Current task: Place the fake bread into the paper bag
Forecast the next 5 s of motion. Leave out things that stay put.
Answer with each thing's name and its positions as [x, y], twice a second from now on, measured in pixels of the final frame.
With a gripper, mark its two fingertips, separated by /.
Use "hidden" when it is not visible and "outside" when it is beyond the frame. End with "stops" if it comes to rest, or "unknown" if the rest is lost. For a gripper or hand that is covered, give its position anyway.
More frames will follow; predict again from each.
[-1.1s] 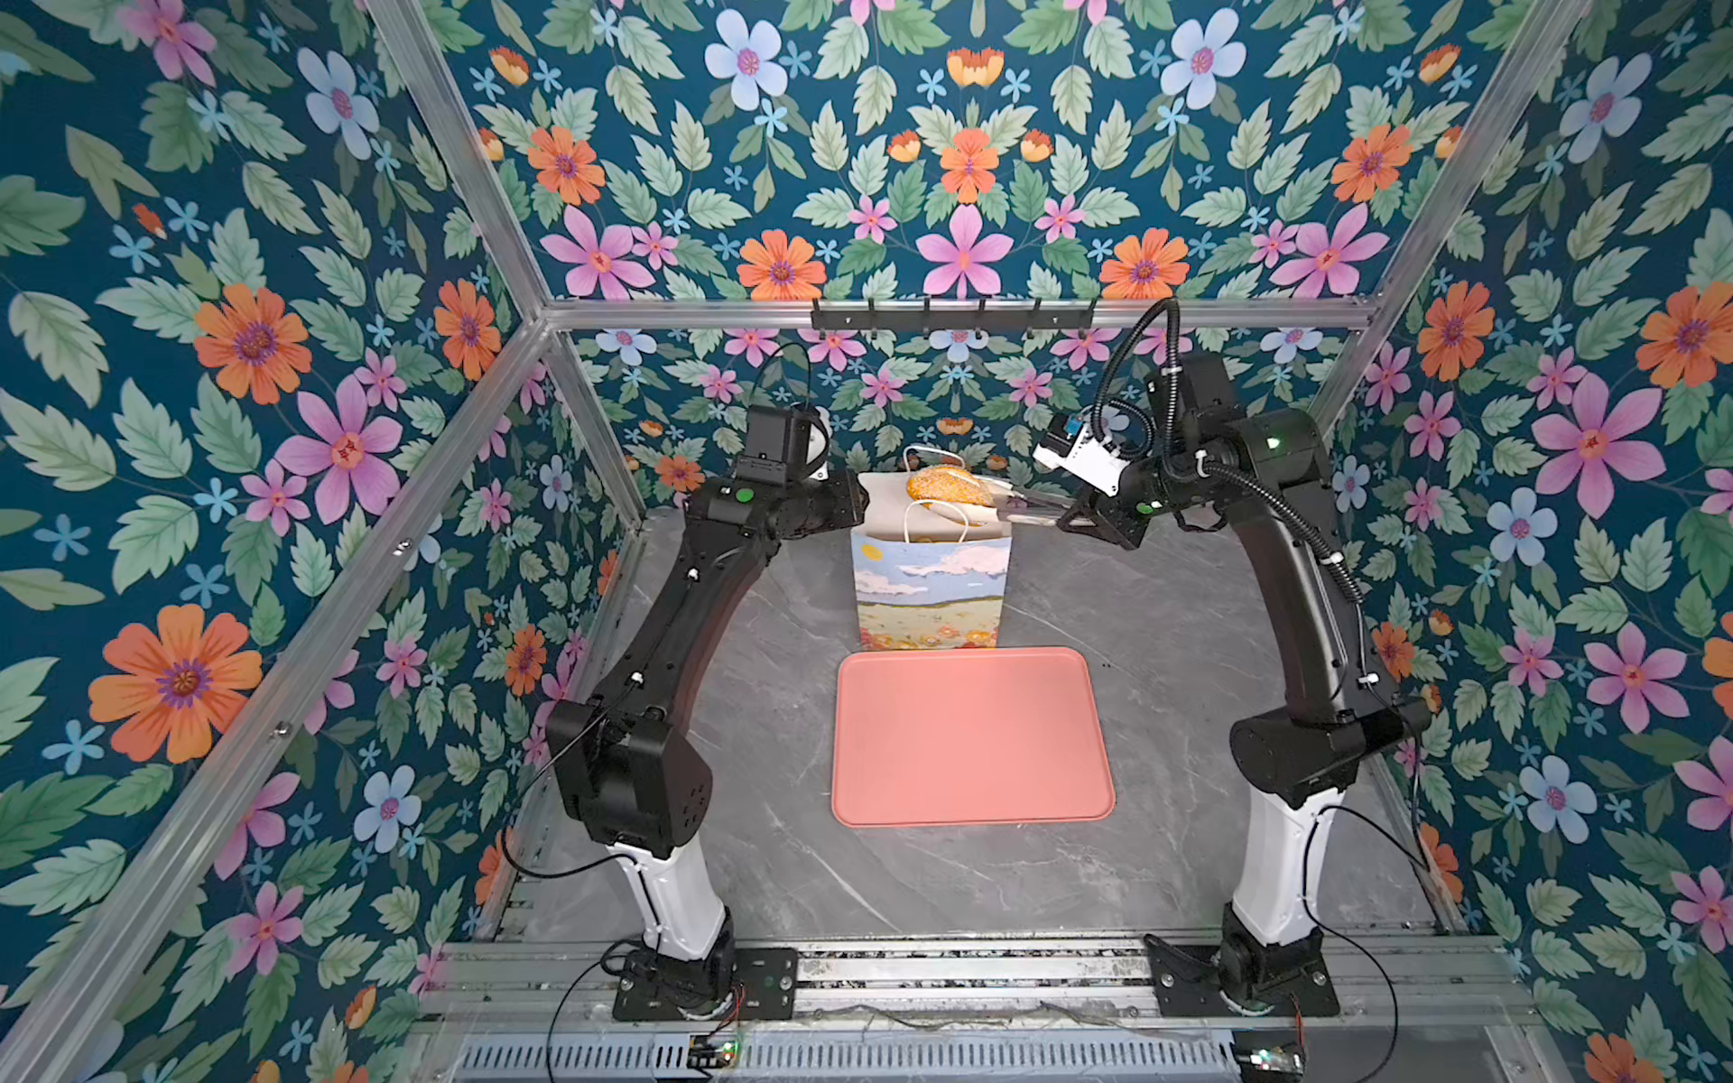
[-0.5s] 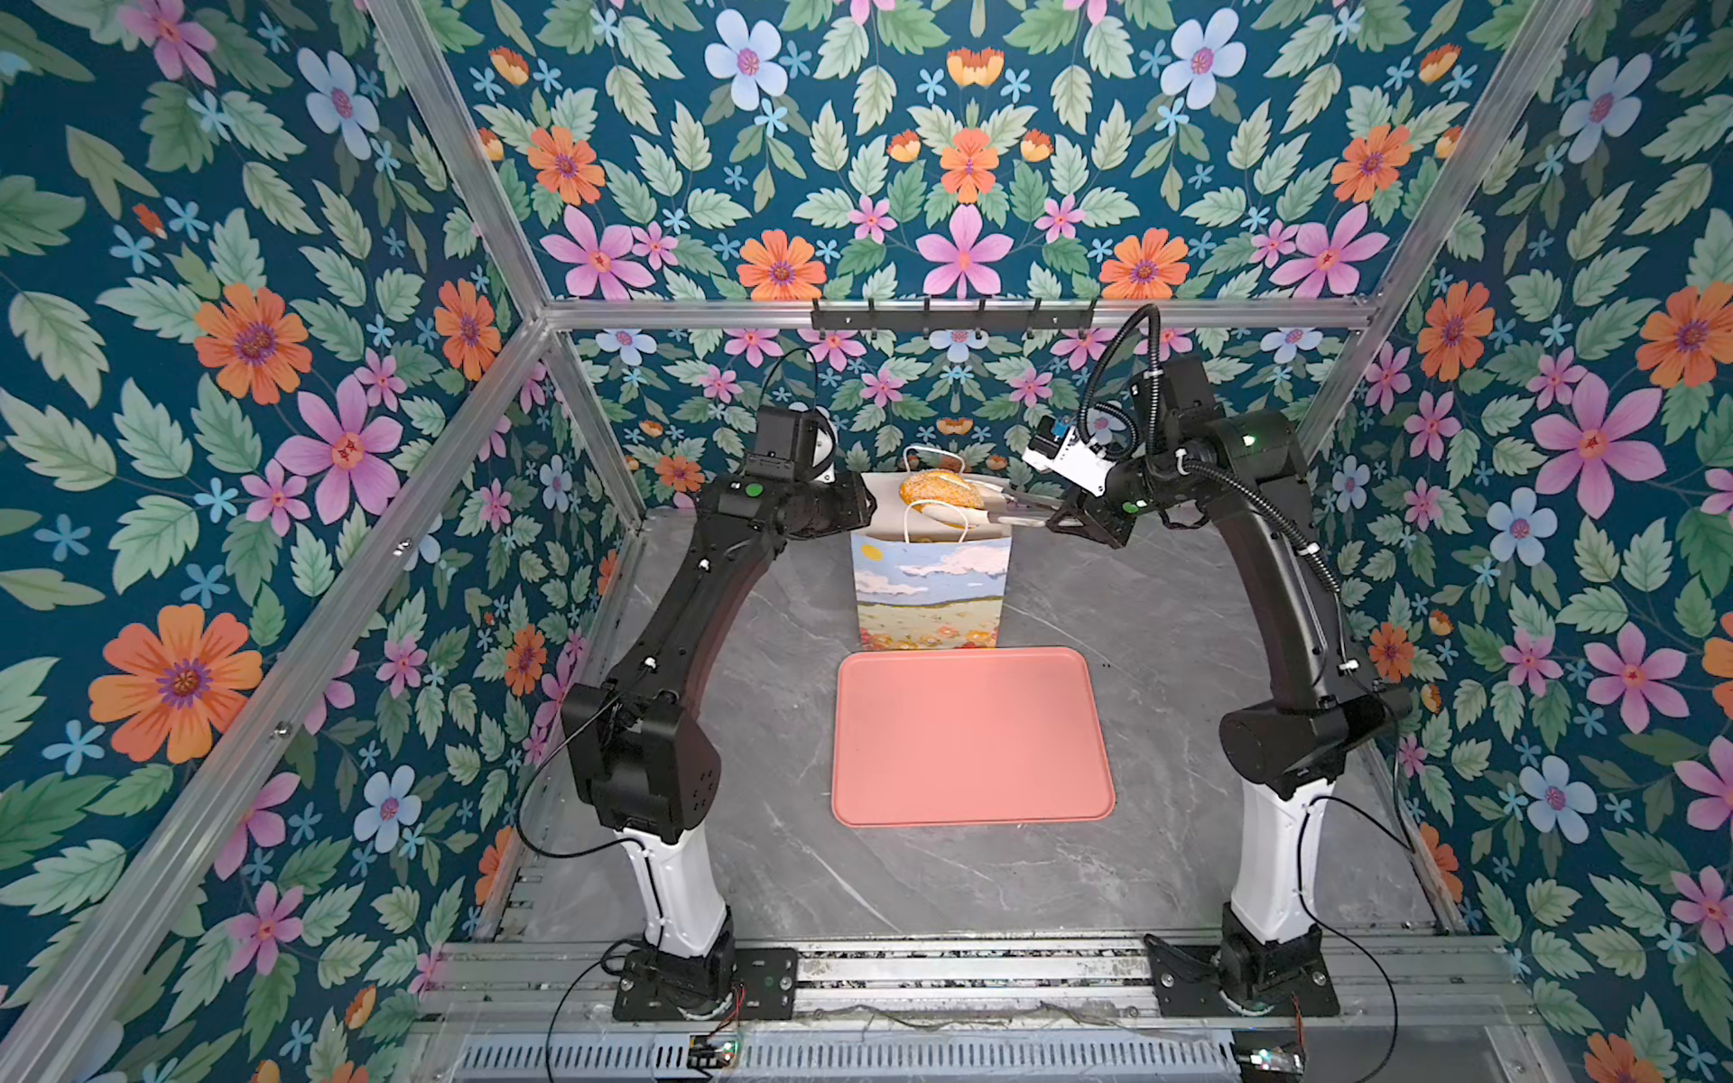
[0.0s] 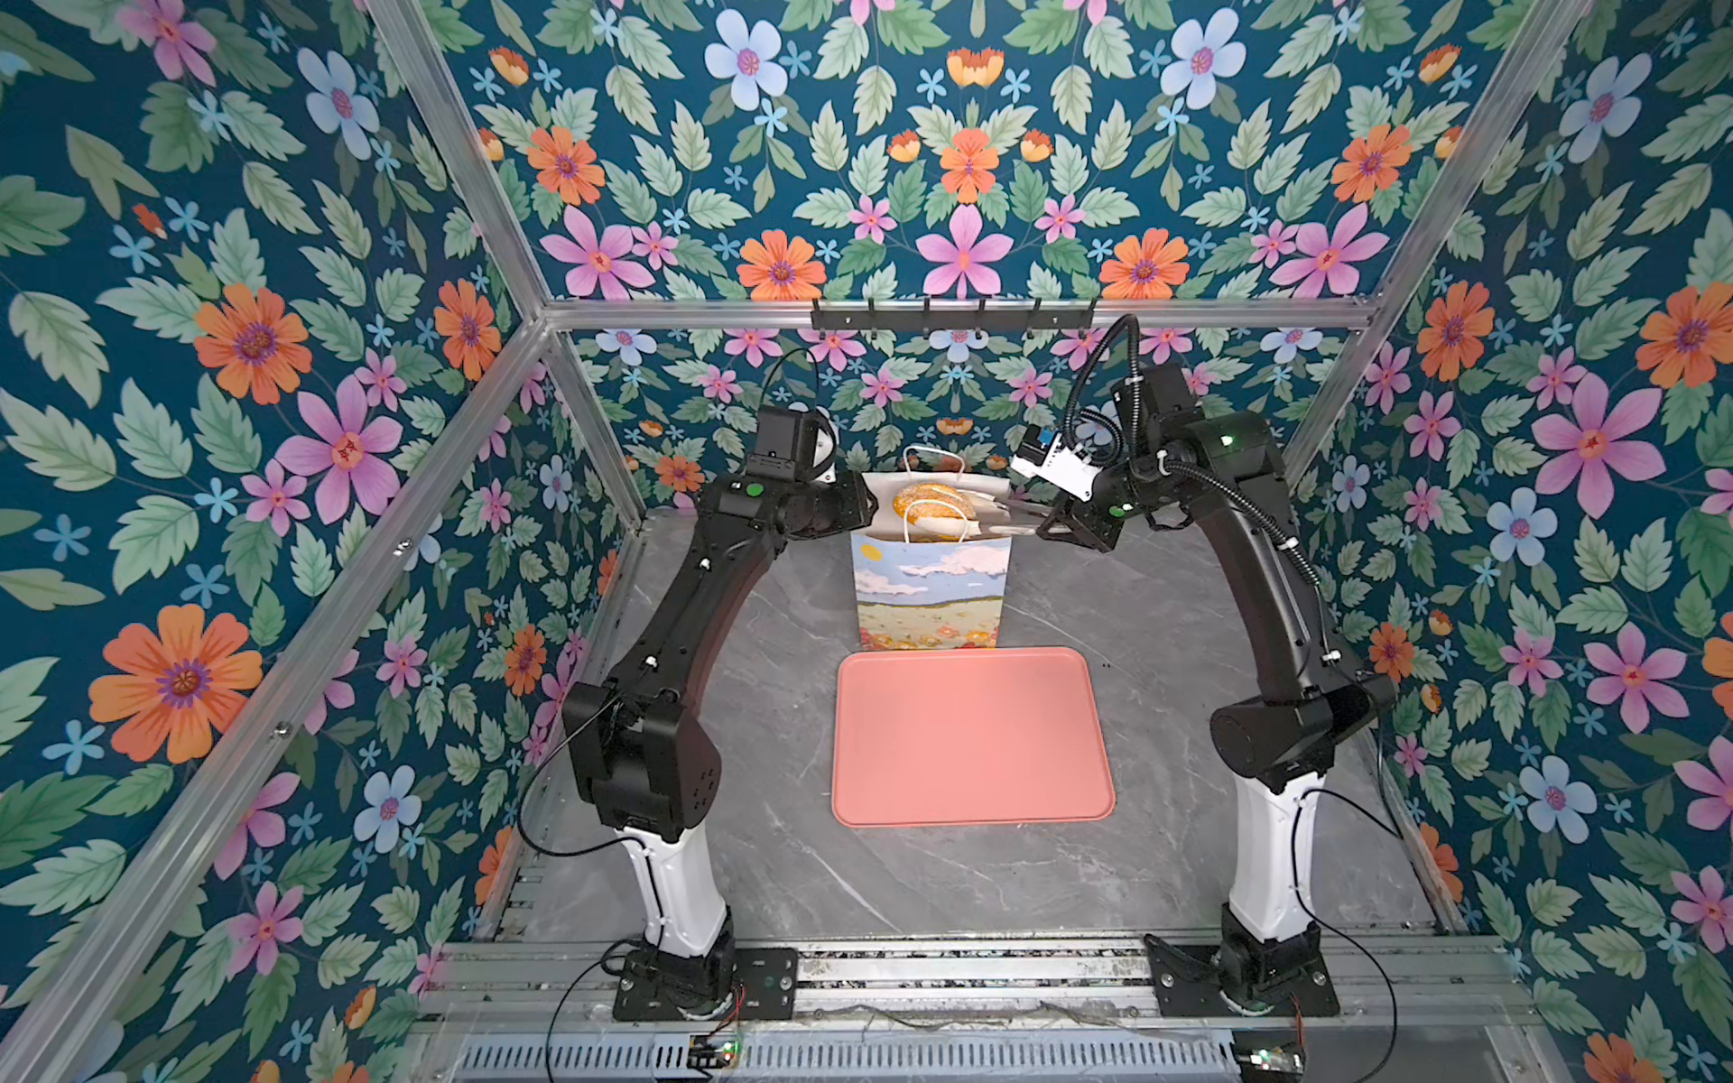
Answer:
golden fake bread: [934, 506] [934, 528] [938, 538] stops
metal tongs with white tips: [999, 512] [994, 514] [998, 510] [1022, 509] [1108, 532] [1143, 582] [1149, 635] [1158, 680] [1145, 686] stops
robot's left gripper: [850, 510]/[875, 504] [850, 510]/[876, 504] [852, 509]/[877, 503] [850, 505]/[876, 499] [830, 509]/[856, 503] [785, 516]/[816, 509] [780, 524]/[810, 517] [775, 520]/[805, 513] [767, 525]/[797, 518] [767, 532]/[796, 525] [761, 539]/[790, 531]
robot's right gripper: [1041, 532]/[1051, 512] [1037, 536]/[1047, 513] [1036, 530]/[1049, 503] [1061, 531]/[1076, 502] [1150, 549]/[1177, 531] [1161, 617]/[1191, 610] [1164, 677]/[1192, 677] [1152, 713]/[1183, 713] [1143, 723]/[1176, 722] [1143, 733]/[1181, 730] [1143, 715]/[1194, 714]

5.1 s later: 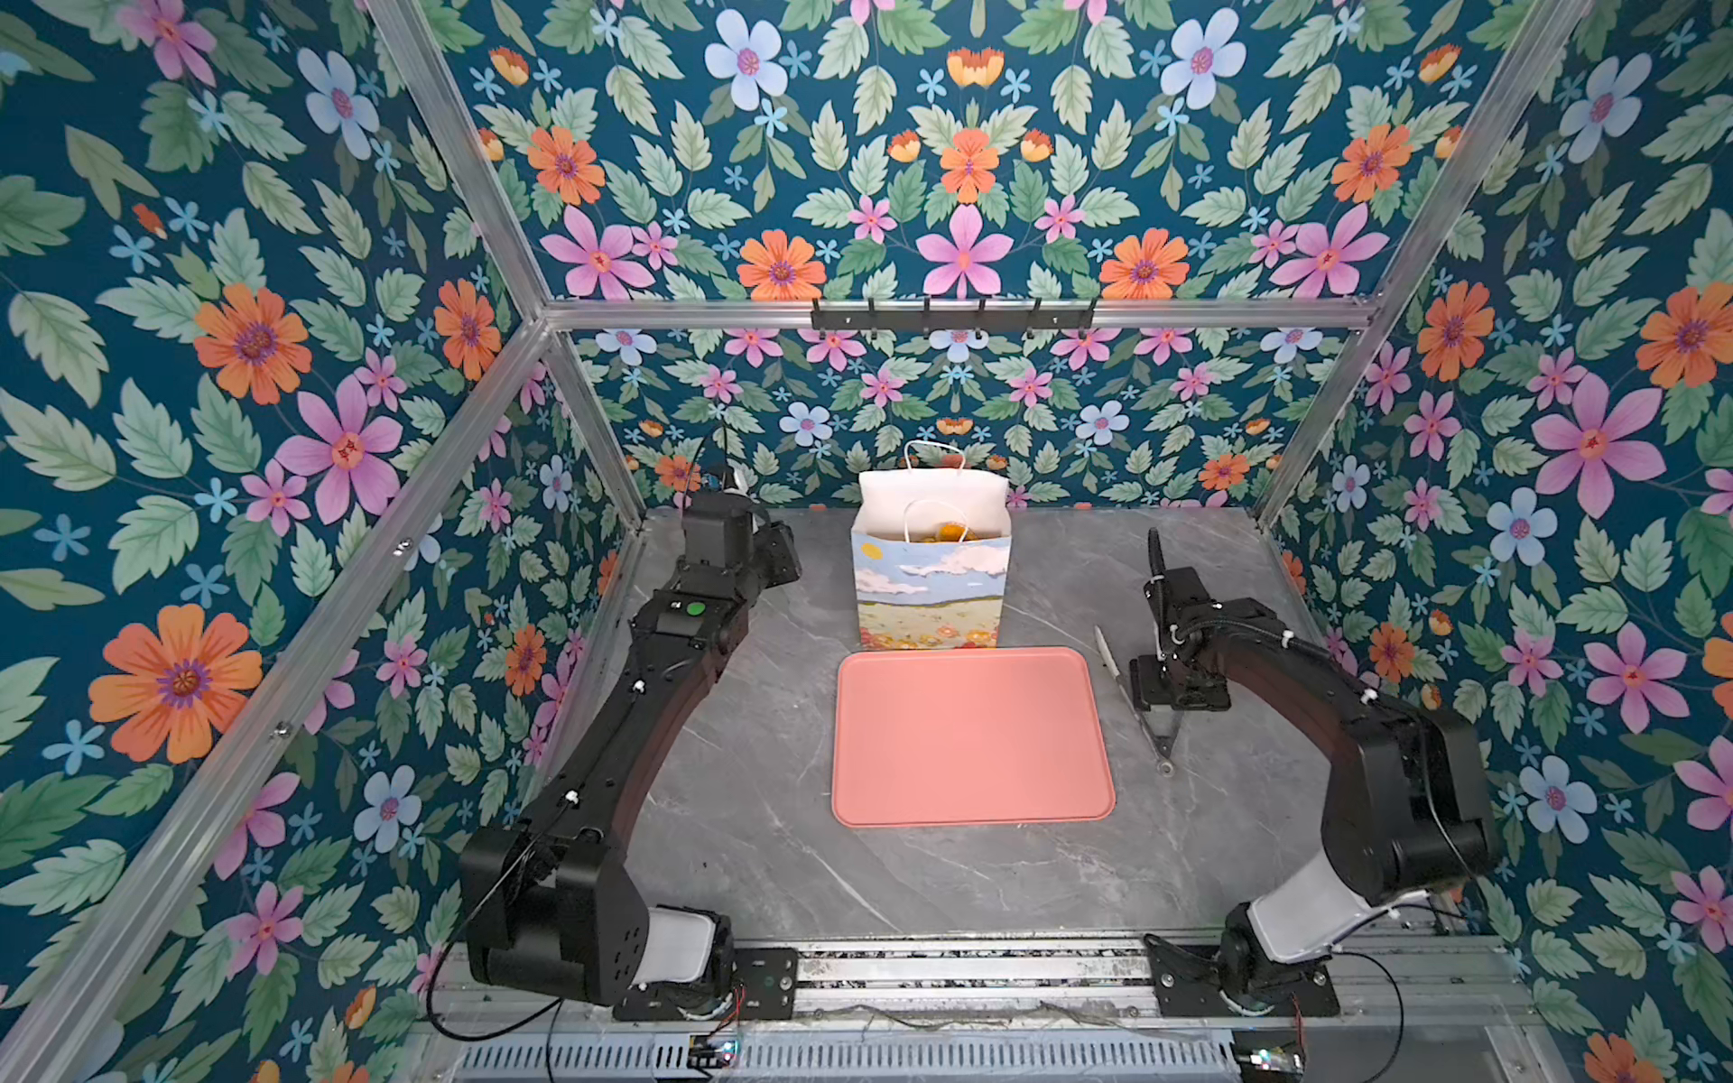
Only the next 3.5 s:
robot's left gripper: [756, 540]/[785, 532] [695, 599]/[748, 579] [676, 645]/[739, 627] [680, 625]/[744, 611] [679, 626]/[745, 615] [660, 644]/[726, 630] [662, 620]/[725, 606] [667, 687]/[730, 672]
robot's right gripper: [1142, 702]/[1195, 701] [1150, 639]/[1213, 644] [1200, 648]/[1271, 670] [1170, 661]/[1238, 675] [1153, 667]/[1220, 673] stops

